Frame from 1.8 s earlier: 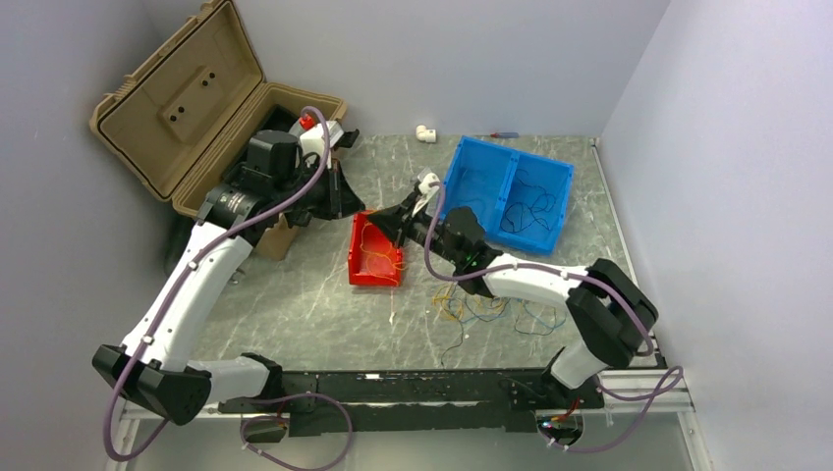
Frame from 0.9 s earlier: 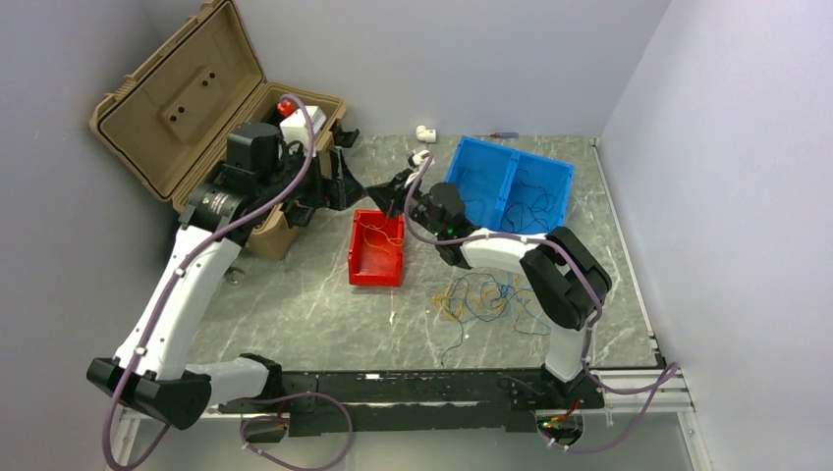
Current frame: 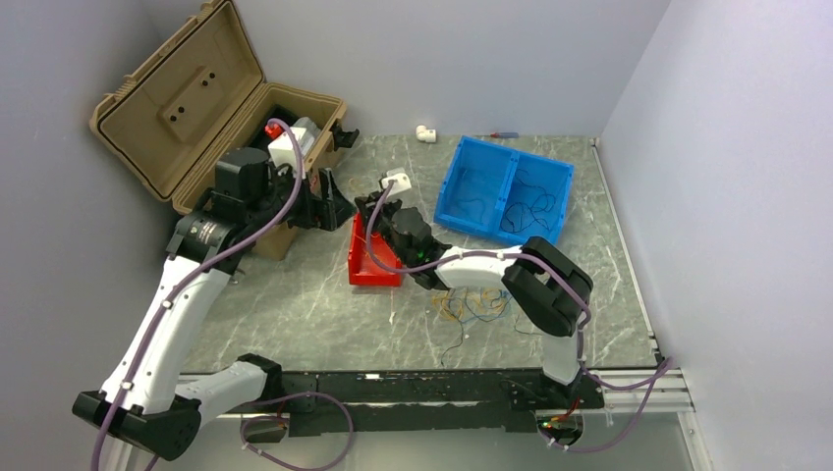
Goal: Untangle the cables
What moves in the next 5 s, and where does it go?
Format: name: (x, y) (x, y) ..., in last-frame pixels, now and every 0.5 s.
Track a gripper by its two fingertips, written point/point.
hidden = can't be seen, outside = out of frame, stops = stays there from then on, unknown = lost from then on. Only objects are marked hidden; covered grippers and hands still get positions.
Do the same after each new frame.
robot's left gripper: (323, 202)/(355, 209) (321, 201)/(353, 208) (322, 203)/(353, 210) (317, 212)/(350, 217) (305, 212)/(341, 215) (305, 213)/(341, 217) (310, 220)/(345, 223) (339, 234)/(370, 236) (406, 268)/(432, 280) (409, 271)/(434, 285) (401, 269)/(427, 283)
robot's right gripper: (356, 199)/(356, 198) (376, 210)/(376, 209) (378, 238)/(378, 237) (368, 242)/(368, 242) (373, 252)/(378, 251) (371, 240)/(384, 240) (379, 229)/(400, 229) (423, 230)/(447, 232) (488, 266)/(514, 271) (484, 279)/(504, 281) (489, 281)/(490, 281)

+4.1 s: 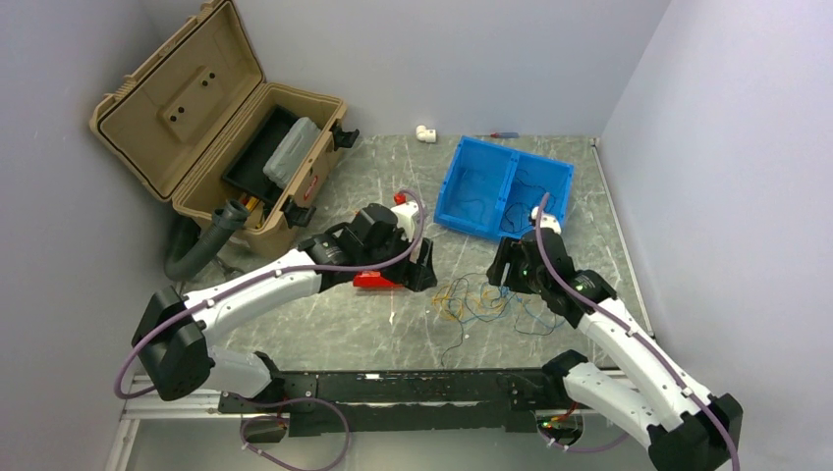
orange cable: (508, 297) (506, 297) (504, 297) (499, 293) (488, 283) (478, 274) (491, 255) (478, 282) (453, 321) (435, 331) (435, 333)
yellow-orange cable: (453, 306) (454, 303) (456, 301) (457, 293) (456, 276) (456, 258) (462, 257) (425, 265) (383, 275) (392, 275) (392, 273)
blue cable: (523, 307) (521, 306) (518, 304) (511, 294) (494, 271) (478, 247) (501, 231) (474, 269) (437, 318) stops
blue cable: (479, 298) (480, 296) (481, 294) (479, 288) (471, 275) (464, 262) (458, 264) (433, 285) (407, 308) (414, 306) (414, 306)
black cable: (461, 319) (461, 316) (461, 314) (460, 309) (457, 300) (454, 292) (464, 295) (429, 298) (389, 301) (398, 302) (398, 302)
robot's left gripper: (409, 269)/(435, 282) (408, 271)/(433, 285) (400, 268)/(426, 282) (396, 249)/(422, 268) (402, 220)/(428, 246) (425, 232)/(445, 249) (434, 275)/(434, 275) (393, 255)/(393, 255) (372, 267)/(372, 267) (384, 261)/(384, 261) (384, 264)/(384, 264)
robot's right gripper: (488, 272)/(515, 277) (485, 279)/(501, 281) (489, 281)/(489, 281) (479, 228)/(479, 228) (480, 206)/(481, 206) (477, 204)/(477, 204) (536, 169)/(537, 169) (603, 179)/(603, 179) (618, 181)/(619, 182) (483, 248)/(506, 243) (449, 319)/(466, 313)

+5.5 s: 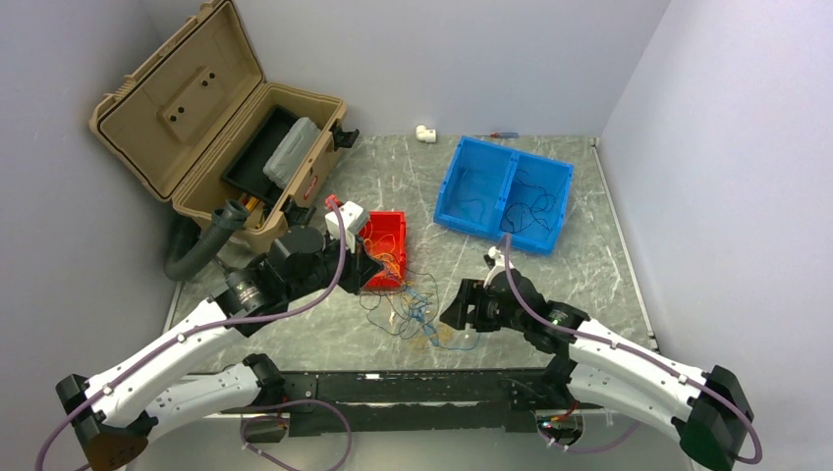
orange cable: (435, 333) (435, 333) (435, 333) (446, 311) (496, 278) hidden (518, 234) (456, 231) (390, 232) (381, 249) (379, 242)
yellow-orange cable: (392, 273) (392, 273) (392, 273) (384, 274) (363, 268) (309, 258) (291, 259) (291, 262) (285, 266) (293, 271) (301, 273)
blue cable: (436, 323) (436, 323) (436, 323) (437, 310) (449, 288) (396, 287) (348, 308) (340, 321) (337, 324) (347, 324) (349, 327)
blue cable: (414, 306) (414, 306) (414, 306) (412, 300) (412, 284) (356, 272) (320, 278) (322, 277) (321, 274) (326, 277) (329, 278)
black cable: (397, 302) (397, 302) (397, 302) (395, 297) (378, 287) (331, 276) (315, 274) (319, 276) (318, 277) (324, 281) (329, 282)
robot's left gripper: (382, 265)/(382, 265) (381, 265)/(381, 265) (381, 265)/(381, 265) (376, 266)/(376, 266) (336, 260)/(336, 260) (276, 249)/(276, 249) (284, 246)/(284, 246) (277, 234)/(277, 234) (280, 247)/(280, 247) (291, 255)/(291, 255) (297, 255)/(297, 255)
robot's right gripper: (441, 317)/(464, 317) (440, 320)/(461, 323) (438, 328)/(452, 330) (449, 313)/(449, 313) (532, 259)/(532, 260) (586, 273)/(587, 274) (571, 252)/(572, 252) (481, 218)/(482, 218) (413, 210)/(414, 210) (382, 232)/(382, 232) (386, 221)/(386, 221)

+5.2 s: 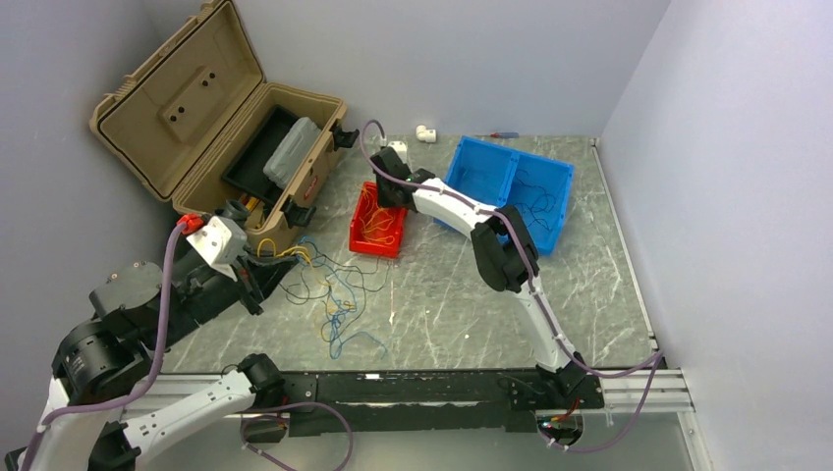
yellow-orange cable: (305, 272) (338, 275) (372, 277) (392, 278) (400, 280) (433, 287) (442, 289) (460, 292) (470, 312) (474, 320) (475, 323)
blue cable: (349, 327) (363, 329) (378, 331) (385, 332) (393, 331) (442, 324) (452, 319) (476, 312) (467, 319) (464, 326) (466, 332)
blue cable: (329, 278) (359, 287) (388, 296) (403, 300) (411, 301) (440, 304) (452, 303) (481, 298) (489, 276) (496, 270) (502, 270)
black cable: (331, 281) (355, 286) (379, 292) (393, 295) (404, 292) (425, 281) (440, 270) (483, 231) (513, 185) (523, 167) (523, 164)
robot's left gripper: (299, 255)/(299, 255) (306, 257)/(306, 257) (366, 269)/(366, 269) (389, 264)/(389, 264) (380, 249)/(392, 273) (385, 238)/(405, 273) (428, 239)/(449, 262) (438, 271)/(460, 286) (418, 299)/(434, 310) (424, 271)/(445, 291) (467, 279)/(484, 300)
robot's right gripper: (383, 203)/(386, 202) (377, 188)/(409, 186) (415, 245)/(439, 228) (420, 287)/(427, 262) (425, 269)/(425, 269) (451, 226)/(451, 226) (460, 210)/(460, 210) (510, 147)/(510, 147) (562, 117)/(562, 117) stops

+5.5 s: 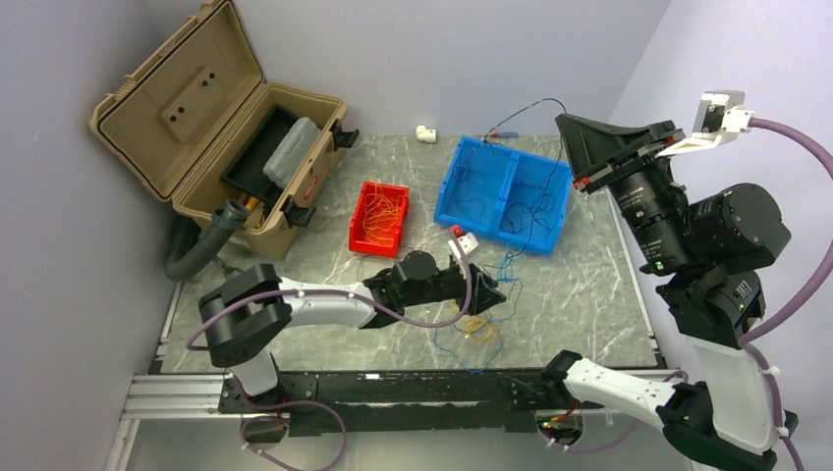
yellow-orange cable: (475, 325) (455, 326) (435, 326) (428, 327) stops
blue cable: (467, 338) (433, 335) (399, 332) (385, 334) stops
blue cable: (508, 271) (496, 276) (484, 281) (491, 278) (495, 278) (498, 277) (503, 259) (508, 240) (512, 223) (468, 221) (422, 256)
black cable: (523, 161) (499, 214) (475, 266) (488, 264) (520, 209) (552, 153) (558, 140) (564, 128) (565, 119) (579, 134) (586, 186)
robot's left gripper: (498, 286)/(506, 298) (453, 307)/(453, 307) (366, 286)/(366, 286) (341, 285)/(341, 285) (389, 279)/(401, 289) (431, 261)/(454, 289) (453, 258)/(474, 288) (491, 256)/(510, 286) (516, 248)/(532, 273) (487, 278)/(487, 278) (395, 284)/(395, 284)
robot's right gripper: (558, 113)/(559, 113) (608, 128)/(608, 128) (583, 214)/(584, 214) (583, 243)/(583, 244) (599, 179)/(600, 179) (606, 120)/(607, 121) (607, 90)/(607, 90) (612, 79)/(612, 79) (613, 78)/(613, 78) (659, 84)/(659, 84) (713, 124)/(714, 124)

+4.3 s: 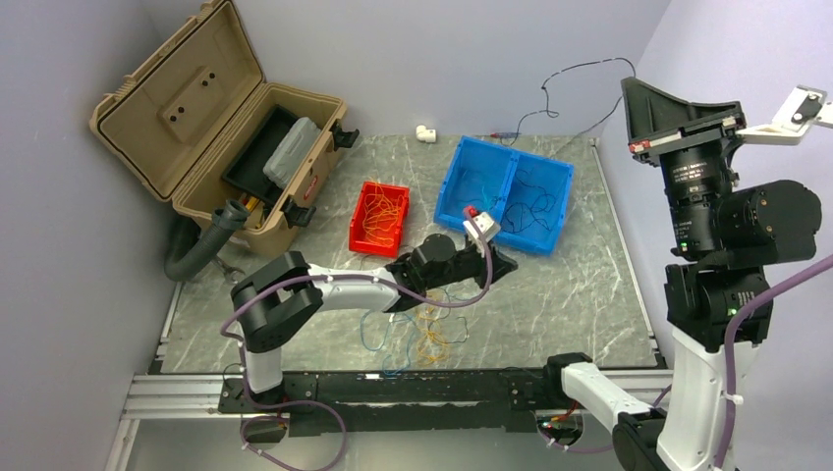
blue cable: (487, 206) (429, 252) (410, 262) (399, 267) (391, 269) (379, 267) (374, 262) (375, 260) (373, 264) (367, 258) (336, 256)
black cable: (573, 115) (592, 175) (572, 207) (529, 238) (478, 268) (447, 290) (432, 296) (426, 295) (426, 297) (428, 296) (438, 292)
robot's left gripper: (517, 266)/(517, 266) (410, 285)/(410, 285) (358, 291)/(358, 291) (349, 291)/(349, 291) (364, 290)/(364, 290) (368, 282)/(368, 282) (367, 275)/(367, 275) (369, 274)/(369, 274) (367, 274)/(367, 274) (361, 277)/(361, 277) (316, 252)/(316, 252)
robot's right gripper: (628, 76)/(629, 76) (720, 114)/(720, 115) (732, 135)/(733, 136) (638, 164)/(639, 165) (489, 252)/(516, 253) (430, 282)/(450, 264) (417, 273)/(435, 247) (401, 284)/(414, 252) (386, 282)/(396, 251) (382, 259)/(383, 258) (467, 235)/(467, 235)

